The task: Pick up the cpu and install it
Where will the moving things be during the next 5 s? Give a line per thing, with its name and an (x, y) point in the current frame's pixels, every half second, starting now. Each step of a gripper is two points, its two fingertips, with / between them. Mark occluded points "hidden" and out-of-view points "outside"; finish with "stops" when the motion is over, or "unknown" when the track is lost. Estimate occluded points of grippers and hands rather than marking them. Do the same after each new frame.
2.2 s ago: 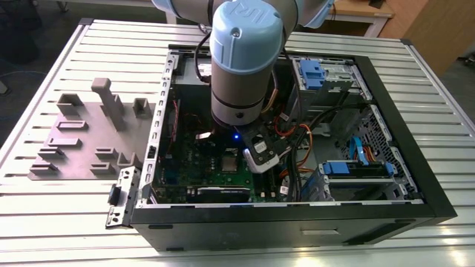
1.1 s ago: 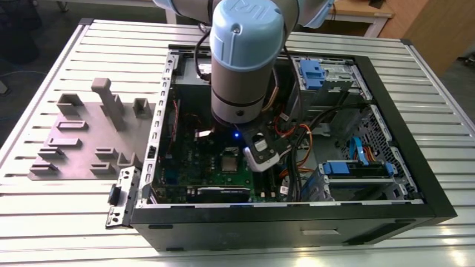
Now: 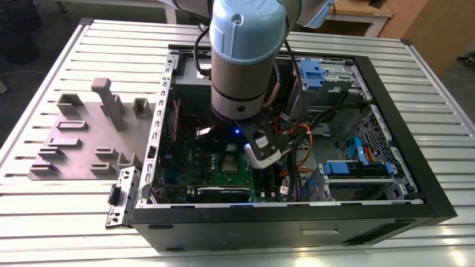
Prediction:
gripper: (240, 159)/(226, 160) (236, 160)/(231, 160) (233, 160)/(233, 160) (234, 160)/(234, 160) (235, 160)/(234, 160) (235, 160)/(234, 160) (235, 158)/(234, 158) (235, 156)/(235, 156) (235, 153)/(235, 153) stops

